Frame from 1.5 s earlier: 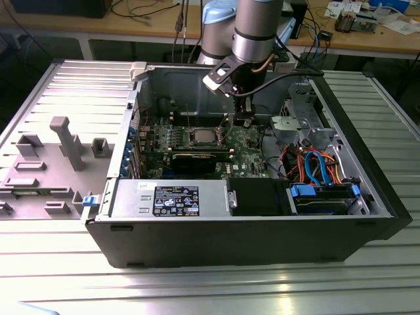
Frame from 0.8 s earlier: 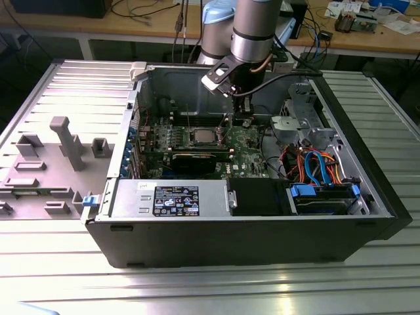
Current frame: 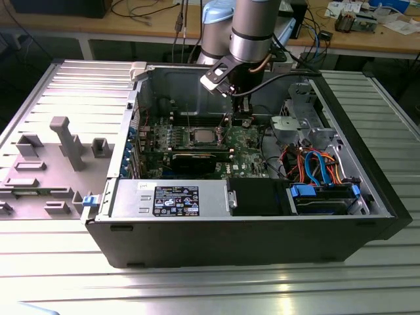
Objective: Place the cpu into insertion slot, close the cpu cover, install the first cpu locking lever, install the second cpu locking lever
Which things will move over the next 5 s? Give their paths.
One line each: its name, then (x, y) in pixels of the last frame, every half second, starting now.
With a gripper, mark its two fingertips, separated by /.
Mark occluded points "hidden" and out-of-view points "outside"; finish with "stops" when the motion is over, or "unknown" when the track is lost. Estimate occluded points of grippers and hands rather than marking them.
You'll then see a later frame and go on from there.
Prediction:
metal CPU socket cover: (222, 129) (222, 128) (221, 128) (221, 128) (221, 128) (220, 128) (220, 128) (220, 127) (219, 127) (219, 127) (213, 130)
thin metal locking lever: (227, 133) (227, 132) (226, 132) (226, 132) (225, 132) (225, 132) (224, 131) (223, 131) (222, 131) (222, 130) (216, 133)
gripper: (236, 124)/(236, 124) (235, 124)/(235, 124) (235, 124)/(235, 124) (234, 124)/(234, 124) (234, 124)/(234, 124) (233, 124)/(233, 124) (232, 124)/(232, 124) (231, 124)/(231, 124) (230, 124)/(230, 124) (228, 124)/(228, 124) (224, 124)/(224, 124)

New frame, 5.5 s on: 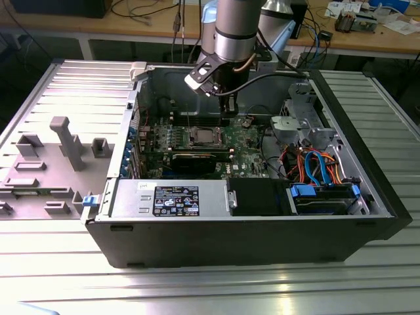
gripper: (224, 124)/(224, 124) (222, 124)/(222, 124) (216, 124)/(216, 124) (212, 124)/(212, 124) (208, 127)/(207, 127) (203, 130)/(203, 130) (201, 131)/(201, 131) (198, 133)/(198, 133) stops

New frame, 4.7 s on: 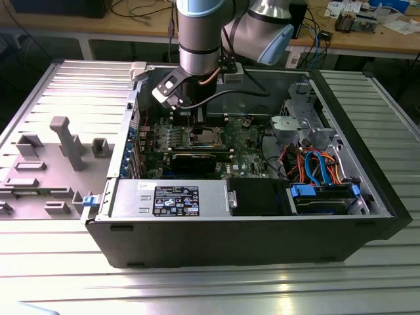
gripper: (198, 133)/(198, 133) (197, 134)/(197, 134) (195, 136)/(195, 136) (195, 137)/(195, 137) (195, 135)/(195, 135) (199, 135)/(199, 135) (207, 135)/(207, 135) (207, 135)/(207, 135) (207, 135)/(207, 135) (207, 133)/(207, 133) (208, 125)/(208, 125)

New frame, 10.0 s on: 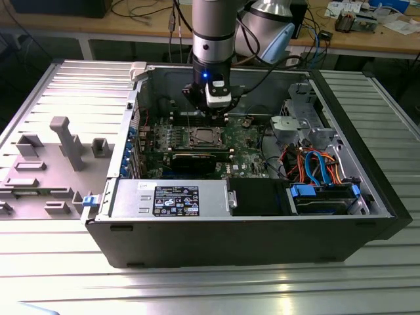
gripper: (209, 124)/(209, 124) (209, 124)/(209, 124) (209, 124)/(209, 124) (209, 124)/(209, 124) (209, 124)/(208, 124) (208, 124)/(208, 124) (208, 124)/(208, 124) (199, 124)/(199, 124) (189, 123)/(189, 123) (181, 118)/(181, 118) (180, 117)/(180, 117)

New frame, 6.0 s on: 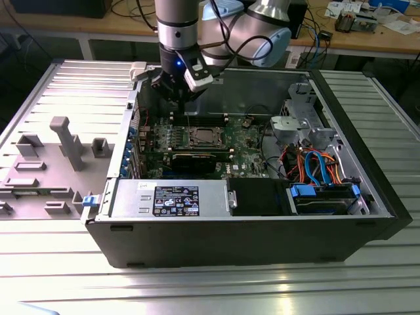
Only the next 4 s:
thin metal locking lever: (188, 117) (190, 117) (198, 120) (201, 121) stops
gripper: (182, 113)/(182, 113) (189, 112)/(189, 112) (193, 112)/(193, 112) (193, 112)/(193, 112) (193, 112)/(193, 112) (193, 112)/(193, 112) (195, 114)/(195, 114) (197, 115)/(197, 115) (200, 117)/(200, 117)

